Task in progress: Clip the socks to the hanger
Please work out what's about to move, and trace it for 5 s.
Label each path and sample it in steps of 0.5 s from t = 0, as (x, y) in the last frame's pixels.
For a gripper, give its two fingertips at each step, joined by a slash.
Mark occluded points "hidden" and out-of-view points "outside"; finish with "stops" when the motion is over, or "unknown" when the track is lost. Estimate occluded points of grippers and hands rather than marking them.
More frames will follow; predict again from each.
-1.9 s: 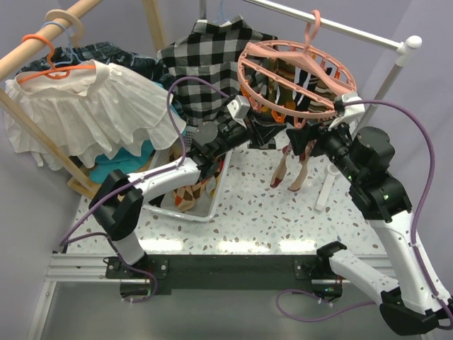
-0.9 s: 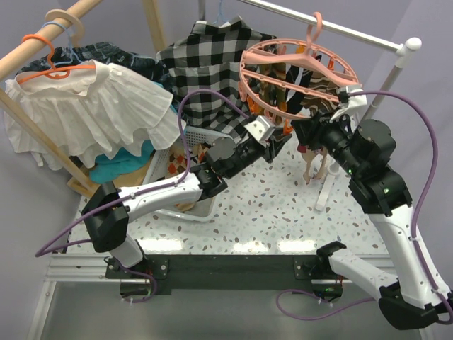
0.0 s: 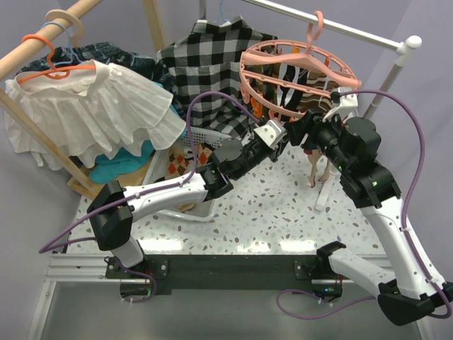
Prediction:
brown and orange argyle sock: (191, 161) (191, 161) (191, 161) (191, 161) (191, 161) (202, 163) stops
robot's left gripper: (291, 127)/(295, 132) (295, 131)/(298, 135) (295, 132)/(299, 136) (280, 143)/(295, 160) (223, 142)/(244, 151) (175, 158)/(191, 158) (176, 171)/(178, 171) (185, 153)/(185, 153) (188, 176)/(201, 178) (201, 155)/(212, 157) (202, 166)/(207, 166)
robot's right gripper: (287, 123)/(301, 123) (288, 120)/(303, 120) (295, 119)/(300, 120) stops

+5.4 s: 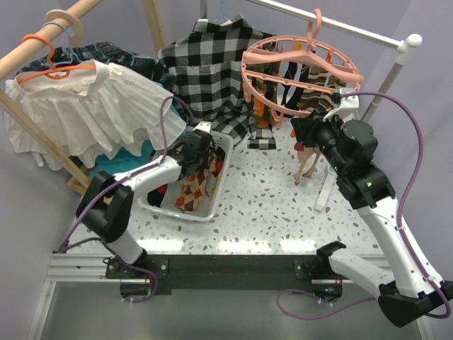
brown and orange argyle sock: (195, 186) (192, 174) (219, 163) (246, 153) (265, 160) (279, 169) (284, 160) (282, 161) (282, 164) (284, 162) (298, 155)
robot's left gripper: (202, 161)/(202, 161) (195, 137)/(195, 137) (209, 128)/(209, 128) (243, 114)/(243, 114) (276, 149)/(276, 149) (285, 146)/(285, 146) (289, 140)/(289, 140) (289, 139)/(289, 139) (290, 137)/(290, 137) (291, 135)/(291, 136) (271, 133)/(283, 148)
robot's right gripper: (294, 119)/(299, 119) (294, 119)/(299, 119) (294, 119)/(299, 119) (294, 119)/(299, 119) (294, 118)/(299, 118) (293, 119)/(298, 119) (293, 119)/(298, 119) (293, 119)/(298, 119) (294, 119)/(298, 119) (291, 119)/(302, 119) (295, 118)/(312, 119)

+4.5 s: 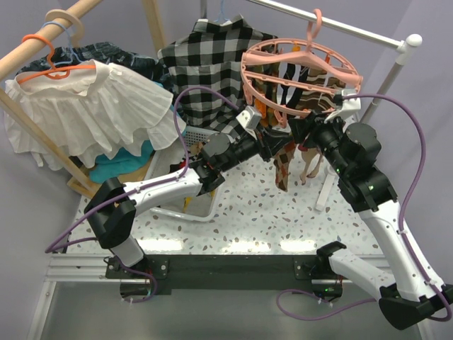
brown and orange argyle sock: (284, 161) (298, 155) (303, 157) (300, 157) (301, 156) (294, 159) (310, 164) (303, 156) (308, 160) stops
robot's left gripper: (291, 135)/(292, 136) (268, 132)/(280, 147) (268, 126)/(279, 143) (284, 126)/(293, 141) (288, 120)/(292, 125) (289, 122)/(294, 126) (291, 126)/(297, 131) (291, 126)/(296, 131) (291, 126)/(297, 131) (291, 130)/(296, 136) (287, 131)/(297, 143)
robot's right gripper: (291, 119)/(302, 119) (296, 118)/(313, 119) (302, 118)/(320, 120) (302, 119)/(321, 120) (302, 119)/(321, 120) (296, 124)/(313, 121) (290, 123)/(298, 121) (298, 121)/(304, 121) (299, 122)/(305, 122) (299, 123)/(299, 123) (299, 122)/(299, 122)

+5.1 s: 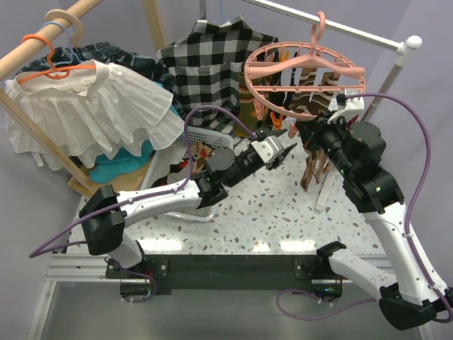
brown and orange argyle sock: (200, 169) (200, 169) (200, 169) (200, 169) (200, 169) (200, 169) (200, 169) (200, 169) (192, 178) (185, 187) (185, 187)
robot's left gripper: (287, 130)/(296, 142) (288, 127)/(296, 136) (293, 129)/(296, 132) (292, 130)/(295, 133) (292, 131)/(295, 134) (289, 130)/(296, 137) (233, 132)/(249, 141) (197, 156)/(212, 159) (194, 171)/(194, 171) (178, 195)/(186, 195) (180, 166)/(193, 164)
robot's right gripper: (299, 122)/(299, 122) (300, 122)/(300, 122) (299, 123)/(305, 122) (289, 125)/(307, 122) (285, 125)/(298, 123) (292, 121)/(295, 121) stops

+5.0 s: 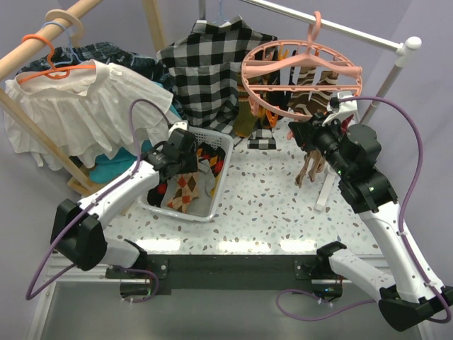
brown and orange argyle sock: (185, 187) (185, 187) (185, 186) (195, 167) (220, 133) (268, 161) (283, 157) (282, 159) (278, 151) (274, 154) (277, 151)
robot's left gripper: (179, 166)/(193, 165) (183, 160)/(194, 159) (191, 160)/(191, 160) (188, 138)/(188, 138) (207, 117)/(207, 117) (266, 134)/(266, 134) (285, 148)/(285, 148) (286, 139)/(286, 139) (286, 136)/(286, 136) (286, 133)/(286, 133) (287, 132)/(287, 132)

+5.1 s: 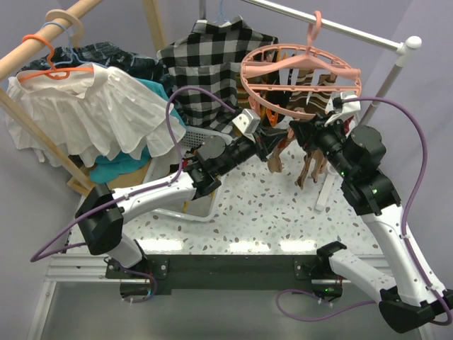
brown and orange argyle sock: (305, 161) (309, 159) (308, 160) (311, 157) (311, 160) (306, 161) (316, 160) (316, 159) (319, 159) (324, 160) (319, 159)
brown and orange argyle sock: (279, 150) (278, 161) (291, 149) (287, 159) (285, 150) (286, 151) (297, 159) (299, 159) (302, 161) (306, 163) (300, 157)
robot's left gripper: (286, 131)/(286, 131) (282, 128)/(288, 135) (248, 121)/(265, 137) (265, 121)/(279, 139) (274, 113)/(286, 129) (276, 118)/(281, 124) (281, 125)/(286, 130) (282, 128)/(288, 133) (287, 130)/(293, 136) (287, 135)/(296, 146) (271, 125)/(284, 141)
robot's right gripper: (292, 122)/(295, 121) (283, 124)/(304, 120) (293, 122)/(318, 120) (296, 121)/(321, 120) (297, 122)/(322, 120) (293, 127)/(318, 121) (280, 128)/(297, 121) (287, 124)/(297, 123) (289, 127)/(297, 127) (295, 125)/(298, 125) (297, 125)/(300, 125)

